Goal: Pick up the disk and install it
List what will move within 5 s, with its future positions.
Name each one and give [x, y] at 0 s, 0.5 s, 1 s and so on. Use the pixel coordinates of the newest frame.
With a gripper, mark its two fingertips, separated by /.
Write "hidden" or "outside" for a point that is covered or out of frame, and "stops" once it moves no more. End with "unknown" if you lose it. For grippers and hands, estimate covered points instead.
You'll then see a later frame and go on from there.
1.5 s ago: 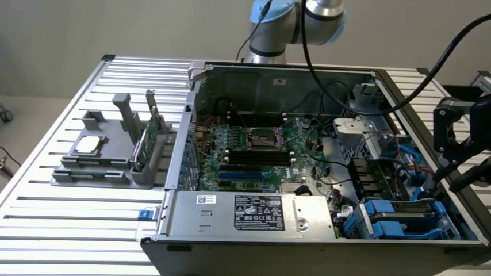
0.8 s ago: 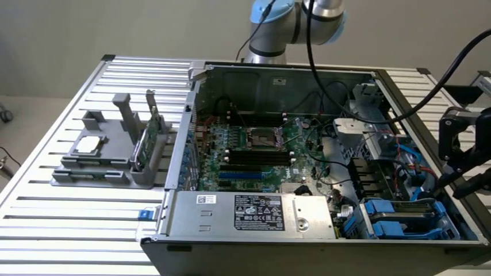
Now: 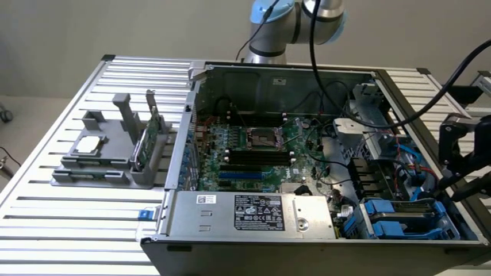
gripper: [459, 202]/[445, 192] [457, 204]/[443, 194] [457, 205]/[443, 195] [456, 206]/[443, 196] [454, 207]/[441, 197] [452, 208]/[438, 198] [450, 209]/[437, 199] [449, 208]/[436, 198] [445, 206]/[433, 197] [442, 205]/[430, 196] [441, 204]/[429, 195]

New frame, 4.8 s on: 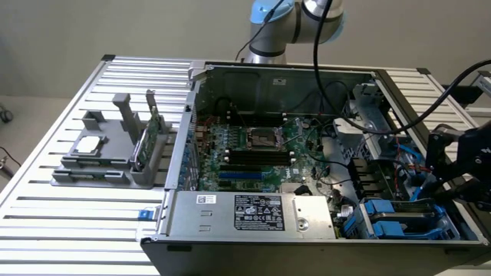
gripper: [441, 205]/[429, 195] [441, 204]/[430, 194] [440, 201]/[429, 191] [435, 200]/[424, 190] [430, 200]/[420, 190] [431, 200]/[420, 190] [433, 204]/[422, 194] [436, 210]/[425, 199] stops

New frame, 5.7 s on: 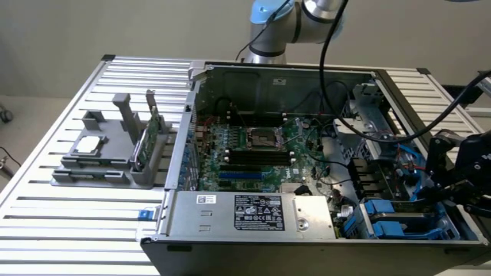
disk in blue caddy: [417, 189] [416, 187] [415, 184] stops
gripper: [431, 207]/[424, 199] [429, 204]/[425, 200] [427, 200]/[423, 196] [424, 196]/[420, 191] [422, 194]/[418, 190] [419, 194]/[416, 190] [420, 195]/[417, 191] [422, 197]/[419, 193] [425, 201]/[421, 197] stops

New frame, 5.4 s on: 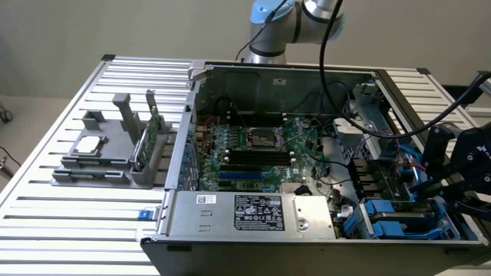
disk in blue caddy: [416, 182] [416, 182] [415, 181] [414, 180] [414, 181] [415, 182] [416, 185] [418, 189] stops
gripper: [421, 202]/[418, 197] [422, 201]/[418, 196] [421, 200]/[418, 195] [419, 199]/[416, 194] [418, 200]/[415, 195] [418, 202]/[415, 197] [419, 206]/[416, 201] [422, 212]/[419, 207] [427, 223]/[424, 217] [426, 221]/[423, 216] [423, 215]/[420, 210]

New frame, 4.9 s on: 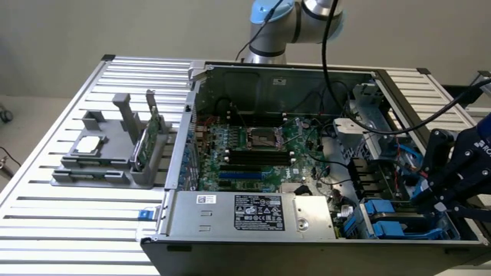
gripper: [423, 216]/[420, 211] [422, 212]/[419, 207] [421, 210]/[418, 205] [423, 211]/[419, 206] [422, 210]/[418, 206] [419, 210]/[416, 205] stops

